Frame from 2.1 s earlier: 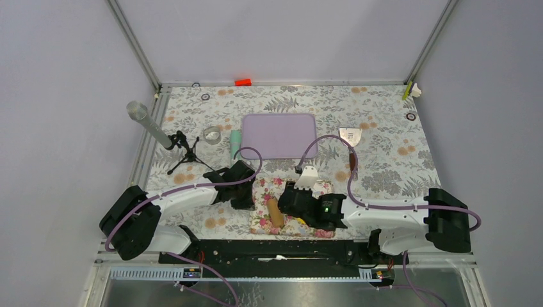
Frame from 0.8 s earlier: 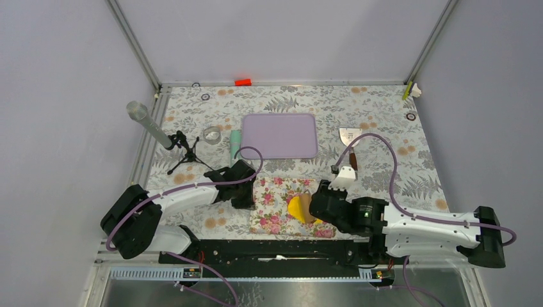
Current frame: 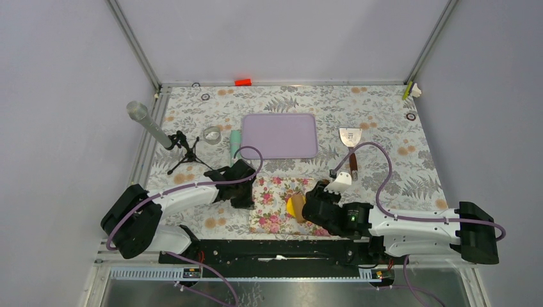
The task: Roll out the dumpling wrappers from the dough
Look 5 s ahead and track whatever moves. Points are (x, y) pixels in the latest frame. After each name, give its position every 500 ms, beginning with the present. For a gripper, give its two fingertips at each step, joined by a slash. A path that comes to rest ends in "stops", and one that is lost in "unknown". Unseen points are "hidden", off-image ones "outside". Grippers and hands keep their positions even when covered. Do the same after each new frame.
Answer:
wooden dough roller: (310, 201) (307, 201) (306, 188) (305, 176) (301, 168) (298, 169) (296, 168) (268, 165) (262, 164) (263, 176) (262, 178)
robot's left gripper: (253, 208)/(253, 208) (252, 208)/(253, 208) (246, 203)/(260, 203) (250, 183)/(272, 181) (274, 182)/(284, 177) (284, 175)/(289, 169) (286, 172)/(289, 170) (280, 168)/(282, 166) (272, 165)/(274, 167) (252, 171)/(260, 177) (241, 169)/(248, 179)
robot's right gripper: (308, 194)/(315, 195) (304, 193)/(312, 194) (312, 169)/(319, 169) (308, 168)/(313, 168) (305, 157)/(308, 159) (301, 160)/(302, 163) (302, 164)/(303, 167) (301, 176)/(306, 175) (291, 182)/(300, 174) (287, 169)/(290, 160) (291, 178)/(288, 160)

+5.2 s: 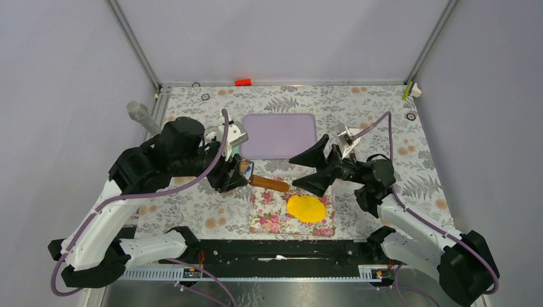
wooden dough roller: (261, 179) (264, 178) (266, 184) (262, 177) (261, 176) (262, 177) (259, 179) (261, 179) (260, 179) (255, 175) (252, 172)
robot's left gripper: (242, 171)/(248, 181) (247, 173)/(251, 185) (249, 176)/(253, 189) (249, 179)/(252, 193) (248, 179)/(250, 193) (247, 176)/(249, 191) (245, 176)/(248, 191) (247, 175)/(250, 190) (245, 172)/(249, 187) (239, 169)/(243, 183) (240, 169)/(245, 183)
robot's right gripper: (292, 180)/(290, 159) (287, 178)/(283, 158) (282, 189)/(274, 167) (283, 177)/(277, 155) (280, 184)/(270, 162) (277, 194)/(265, 170) (274, 193)/(262, 168) (272, 192)/(261, 168) (270, 190)/(262, 172) (271, 192)/(261, 169) (266, 189)/(256, 168)

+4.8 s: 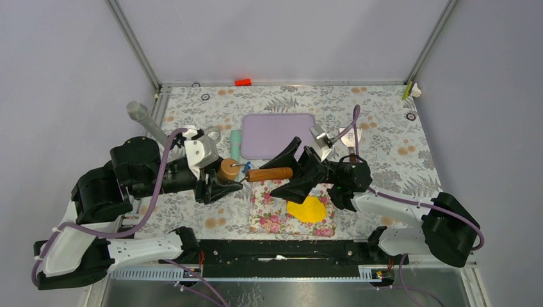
wooden dough roller: (253, 172) (251, 172) (250, 173) (248, 174) (246, 174) (245, 172) (244, 170) (243, 167) (244, 164) (243, 163) (248, 155)
robot's left gripper: (240, 170)/(245, 184) (239, 169)/(244, 183) (237, 169)/(241, 183) (235, 170)/(239, 185) (233, 170)/(238, 184) (232, 169)/(237, 184) (231, 168)/(236, 183) (229, 162)/(236, 174) (230, 158)/(238, 169) (229, 156)/(237, 167) (217, 140)/(243, 158)
robot's right gripper: (270, 191)/(259, 169) (265, 189)/(256, 168) (266, 190)/(255, 168) (262, 189)/(252, 169) (256, 187)/(251, 177) (257, 189)/(248, 173) (256, 187)/(249, 175) (255, 184)/(248, 171) (254, 180)/(249, 168) (252, 175)/(249, 168) (261, 159)/(261, 156)

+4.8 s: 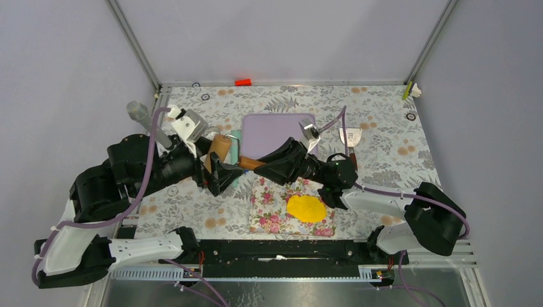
wooden dough roller: (238, 158) (268, 148) (299, 185) (323, 202) (325, 210) (326, 210) (320, 203) (324, 195) (328, 198) (329, 201) (328, 194)
robot's left gripper: (223, 146)/(245, 168) (211, 135)/(239, 141) (229, 185)/(253, 188) (240, 204)/(263, 207) (248, 205)/(262, 206) (255, 205)/(256, 205) (255, 205)/(256, 205) (252, 205)/(252, 205) stops
robot's right gripper: (254, 167)/(252, 162) (280, 154)/(285, 154) (313, 191)/(320, 193) (324, 195)/(332, 198) (328, 206)/(334, 211) (331, 209)/(335, 215) (325, 203)/(329, 210) (332, 191)/(336, 198) (334, 201)/(337, 207) (335, 201)/(339, 208) (329, 187)/(336, 190)

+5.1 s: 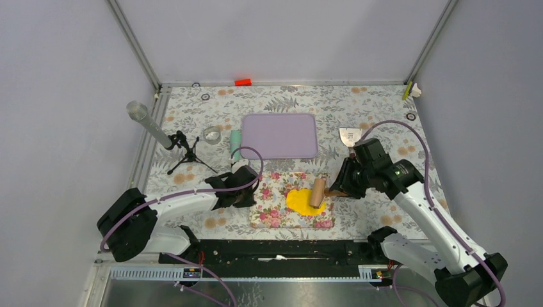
wooden dough roller: (327, 193) (329, 202) (330, 202) (326, 201) (328, 198) (326, 201) (321, 200) (317, 199) (301, 202) (296, 204) (309, 199)
robot's right gripper: (330, 190)/(337, 193) (331, 198)/(338, 200) (333, 199)/(340, 201) (326, 197)/(332, 200) (331, 190)/(338, 192) (329, 200)/(336, 202) (324, 195)/(331, 197) (316, 192)/(324, 191) (304, 199)/(311, 198) (296, 197)/(303, 196) (311, 191)/(318, 190)

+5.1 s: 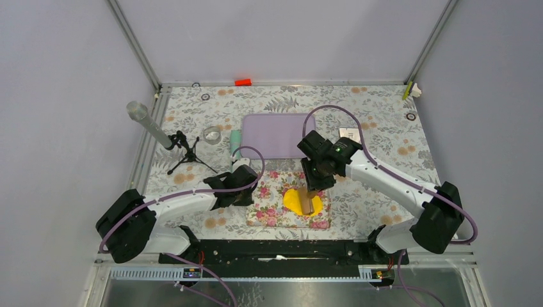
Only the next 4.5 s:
wooden dough roller: (311, 198) (305, 200) (293, 201) (296, 196) (296, 189) (320, 181) (361, 171) (389, 166) (383, 174) (383, 176)
robot's left gripper: (249, 200)/(250, 200) (249, 200)/(250, 200) (249, 200)/(250, 200) (249, 199)/(250, 199) (247, 201)/(248, 201) (249, 200)/(249, 200) (240, 196)/(255, 196) (234, 176)/(257, 176) (228, 136)/(254, 132) (212, 133)/(237, 128)
robot's right gripper: (310, 192)/(317, 190) (302, 193)/(309, 191) (287, 195)/(294, 194) (313, 185)/(320, 186) (301, 182)/(307, 184) (300, 169)/(307, 171) (379, 152)/(385, 157) (390, 159)/(393, 166) (393, 174)/(402, 197) (378, 152)/(391, 172)

